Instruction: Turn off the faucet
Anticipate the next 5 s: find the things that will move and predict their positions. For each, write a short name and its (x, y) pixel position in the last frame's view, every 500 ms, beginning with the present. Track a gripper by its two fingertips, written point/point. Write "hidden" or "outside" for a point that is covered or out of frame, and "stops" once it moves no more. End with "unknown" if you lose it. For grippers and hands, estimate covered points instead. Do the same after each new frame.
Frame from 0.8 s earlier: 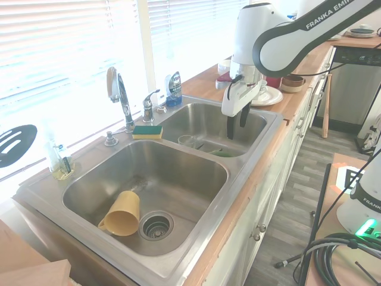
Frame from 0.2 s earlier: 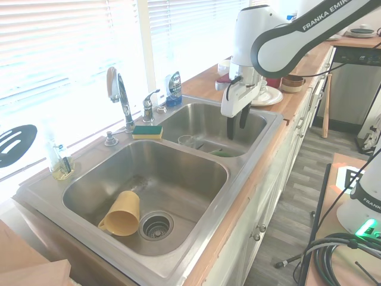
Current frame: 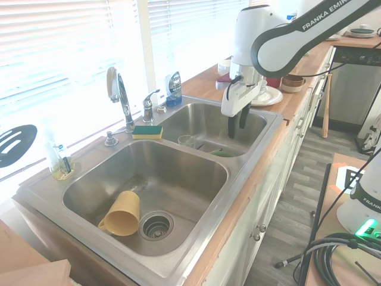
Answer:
robot gripper: (231, 138)/(242, 128) (233, 134)/(239, 129) (218, 120)/(220, 119) (187, 101)/(188, 100) (162, 89)/(164, 88) (155, 89)/(156, 89) (157, 94)/(159, 93) (159, 96)/(161, 95) (168, 101)/(169, 100) (195, 116)/(197, 115) (235, 128)/(237, 126)

